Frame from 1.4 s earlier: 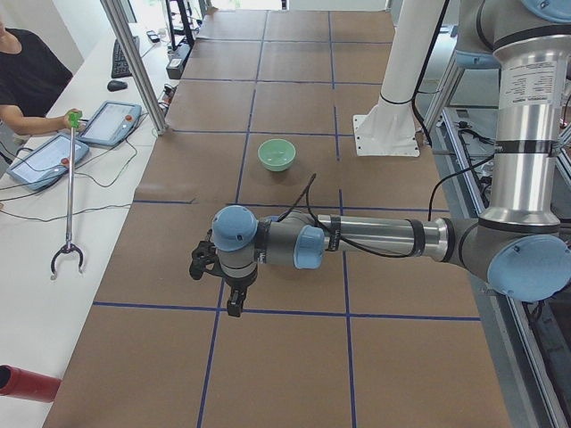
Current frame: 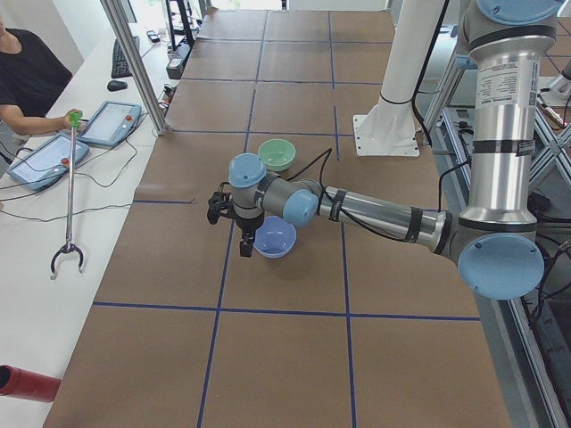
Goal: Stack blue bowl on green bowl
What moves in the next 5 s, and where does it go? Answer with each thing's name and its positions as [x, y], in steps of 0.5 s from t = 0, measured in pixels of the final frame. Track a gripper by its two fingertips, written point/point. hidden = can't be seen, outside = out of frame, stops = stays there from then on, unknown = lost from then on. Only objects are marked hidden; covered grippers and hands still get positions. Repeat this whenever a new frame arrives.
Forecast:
blue bowl: [275, 238] [273, 239] [272, 240] [272, 232] [272, 223] [272, 200] [271, 171] [271, 144] [274, 138] [275, 141] [275, 148]
black robot gripper: [245, 256]/[247, 251] [259, 263]/[260, 258] [272, 270]/[273, 265] [270, 259]/[271, 254] [268, 248]/[270, 243] [270, 222]/[271, 217] [272, 190]/[273, 186] [276, 162]/[275, 157] [281, 152]/[280, 149] [282, 153]/[281, 150] [283, 158]/[281, 154]

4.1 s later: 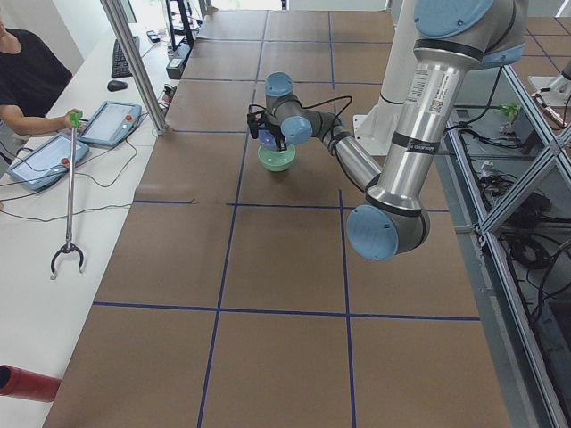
blue bowl: [275, 136] [275, 143] [276, 150] stops
black robot gripper: [282, 150]/[281, 146] [282, 154]/[281, 151] [283, 159]/[281, 156] [283, 164]/[281, 159] [269, 173]/[268, 167] [245, 193]/[248, 188] [237, 254]/[240, 248] [229, 315]/[232, 308] [242, 330]/[244, 323] [248, 332]/[250, 325] [250, 332]/[251, 325]

